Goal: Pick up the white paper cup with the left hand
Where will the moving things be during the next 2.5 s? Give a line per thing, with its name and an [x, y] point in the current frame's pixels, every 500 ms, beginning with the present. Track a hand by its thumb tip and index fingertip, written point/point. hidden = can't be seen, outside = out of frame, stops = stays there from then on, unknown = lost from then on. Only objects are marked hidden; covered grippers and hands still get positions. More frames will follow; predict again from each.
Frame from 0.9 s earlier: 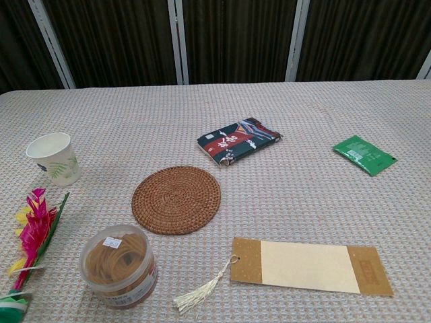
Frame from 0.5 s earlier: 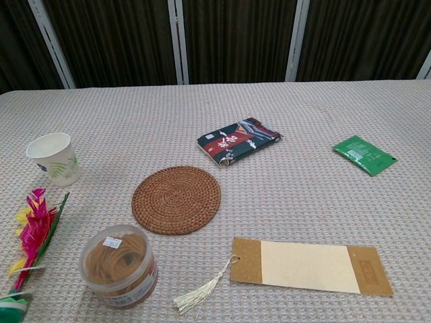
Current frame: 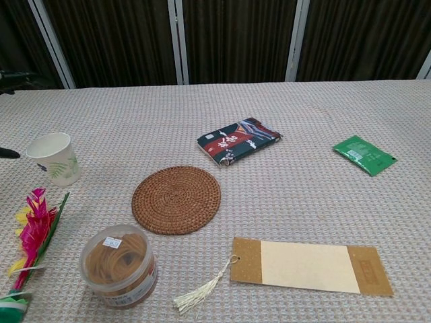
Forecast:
white paper cup: [55, 159] [55, 159] [61, 154] [120, 153] [165, 168] [185, 173]
left robot hand: [19, 155]/[50, 83] [46, 168]/[67, 131] [55, 158]/[65, 127] [111, 163]/[129, 121] [154, 180]/[174, 138] [137, 156]/[166, 83]

